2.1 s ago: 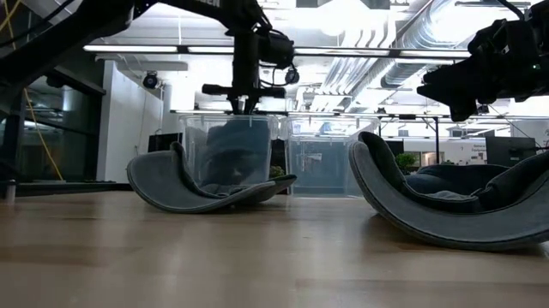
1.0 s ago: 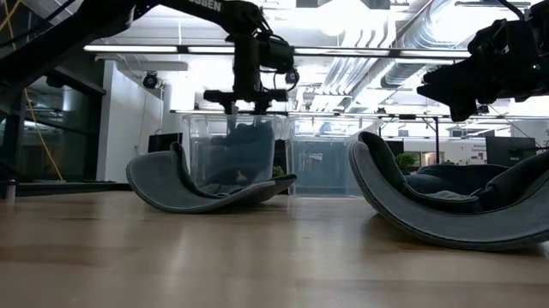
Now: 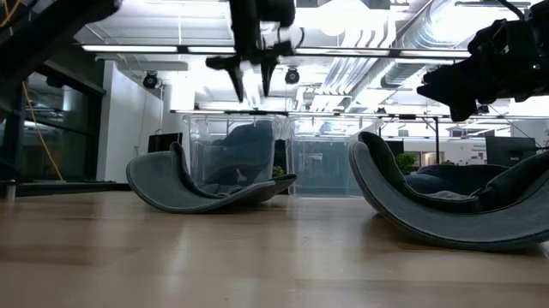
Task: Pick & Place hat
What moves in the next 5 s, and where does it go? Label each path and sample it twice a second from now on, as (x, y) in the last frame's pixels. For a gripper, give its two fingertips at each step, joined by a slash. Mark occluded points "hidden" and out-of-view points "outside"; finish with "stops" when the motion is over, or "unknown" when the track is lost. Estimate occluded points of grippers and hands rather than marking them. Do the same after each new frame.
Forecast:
robot's left gripper: (246, 100)/(264, 97) (258, 33)/(279, 25) outside outside outside (252, 18)/outside (252, 17)/outside (249, 25)/outside (247, 30)/(251, 1) stops
robot's right gripper: (423, 80)/(417, 91) (423, 80)/(417, 91) (424, 77)/(417, 90) (427, 42)/(421, 56) (449, 58)/(447, 64) (486, 98)/(475, 103) (489, 123)/(477, 131) (471, 140)/(464, 146) (477, 152)/(469, 158) (475, 165)/(467, 170) (487, 167)/(478, 172)

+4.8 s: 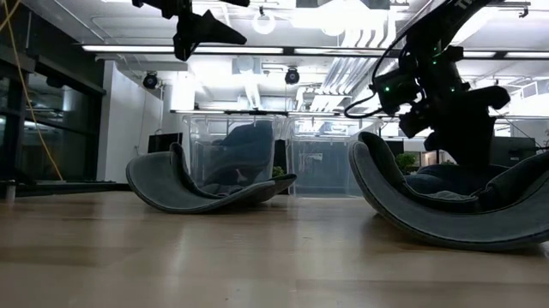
dark blue cap: (457, 183) (457, 183) (457, 183) (467, 179) (478, 170) (476, 153) (445, 112) (407, 64) (348, 39) (301, 24) (293, 29)
robot's left gripper: (246, 33)/(250, 4) (245, 35)/(249, 7) (244, 36)/(249, 9) (245, 36)/(249, 8) (245, 36)/(249, 7) (245, 35)/(250, 6) (245, 36)/(250, 7) (253, 26)/outside (250, 53)/(257, 31) (247, 59)/(253, 27) (249, 61)/(256, 29)
robot's right gripper: (487, 167)/(478, 173) (488, 166)/(480, 172) (485, 168)/(483, 170) (513, 158)/(513, 158) (516, 141)/(516, 141) (501, 121)/(501, 121) (451, 76)/(451, 76) (422, 42)/(422, 42) (363, 24)/(363, 24) (319, 11)/(319, 11) (310, 15)/(310, 15)

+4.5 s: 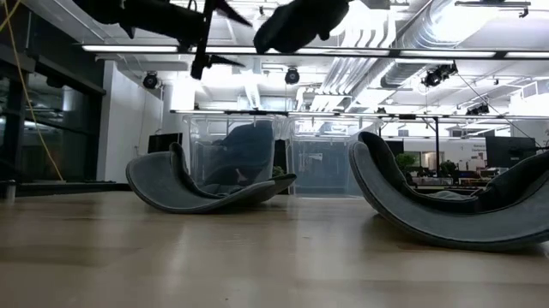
dark blue cap: (301, 24) (293, 29) (284, 35) (276, 40) (270, 49) (270, 49) (267, 53) (253, 70) (244, 82) (242, 92) (252, 86)
robot's left gripper: (247, 59)/(253, 27) (249, 61)/(256, 29) (266, 57)/(268, 25) (270, 52)/(272, 20) (268, 54)/(271, 27) (268, 43)/(268, 42) (267, 45)/(267, 45) (254, 59)/(254, 59) (239, 67)/(239, 67) (242, 77)/(242, 77) (249, 67)/(249, 67)
robot's right gripper: (319, 11)/(319, 11) (310, 15)/(310, 15) (308, 25)/(308, 25) (296, 37)/(296, 37) (294, 43)/(294, 43) (296, 46)/(296, 46) (300, 36)/(299, 37) (308, 40)/(310, 42) (289, 51)/(290, 57) (290, 61)/(292, 67) (291, 62)/(293, 68)

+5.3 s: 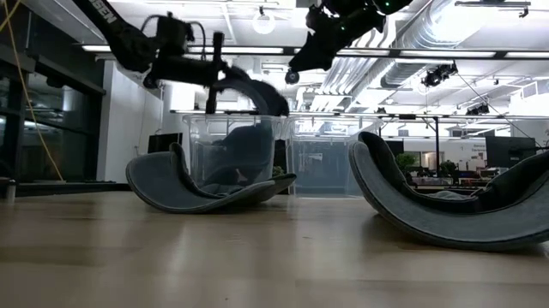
dark blue cap: (256, 98) (248, 108) (242, 124) (239, 131) stops
robot's left gripper: (255, 81)/(255, 81) (254, 98)/(257, 84) (245, 103)/(250, 75) (234, 101)/(238, 75) (242, 71)/(243, 53) (225, 55)/(228, 42) (217, 62)/(225, 49) (191, 83)/(203, 71) (136, 116)/(152, 107) (126, 142)/(156, 132) (154, 174)/(193, 163)
robot's right gripper: (292, 63)/(294, 69) (297, 69)/(298, 74) (297, 70)/(299, 75) (298, 71)/(300, 76) (307, 80)/(308, 85) (326, 60)/(326, 66) (352, 61)/(349, 70) (379, 57)/(376, 66) (399, 62)/(396, 73) stops

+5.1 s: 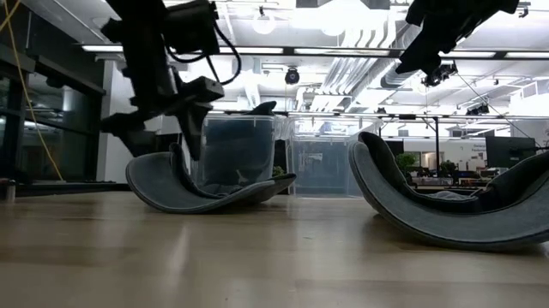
gray cap: (203, 185) (203, 185) (205, 184) (212, 169) (219, 160) (228, 188) (228, 188) (229, 189) (229, 189) (233, 187) (247, 172)
robot's left gripper: (160, 176)/(198, 164) (176, 189)/(216, 172) (180, 187)/(198, 179) (180, 183)/(181, 183) (197, 123)/(197, 123) (199, 103)/(199, 103) (176, 126)/(197, 120) (181, 191)/(222, 175) (196, 210)/(229, 185) (208, 202)/(209, 201) (225, 169)/(225, 169)

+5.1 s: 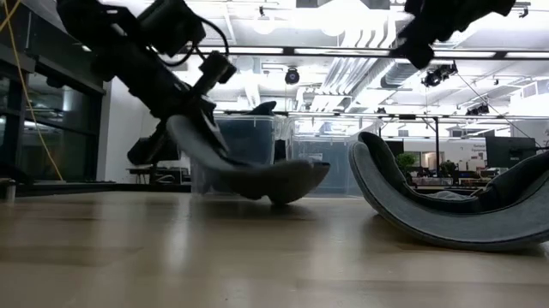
gray cap: (250, 169) (263, 121) (277, 79) (280, 65) (283, 52) (287, 39) (294, 32) (301, 24) (313, 23) (319, 27) (320, 25)
robot's left gripper: (228, 158)/(228, 158) (237, 113)/(237, 113) (252, 76)/(252, 76) (262, 52)/(262, 52) (264, 46)/(264, 46) (266, 41)/(266, 41) (266, 42)/(266, 42) (269, 21)/(269, 21) (270, 21)/(270, 21) (269, 27)/outside (257, 5)/outside
robot's right gripper: (396, 36)/(390, 52) (368, 16)/(359, 35) (367, 32)/(352, 35) (355, 52)/(340, 47) (346, 42)/(330, 36) (325, 30)/(312, 26) (320, 13)/(319, 13) (326, 1)/(326, 1) (341, 3)/(340, 3) (349, 5)/(348, 5) outside

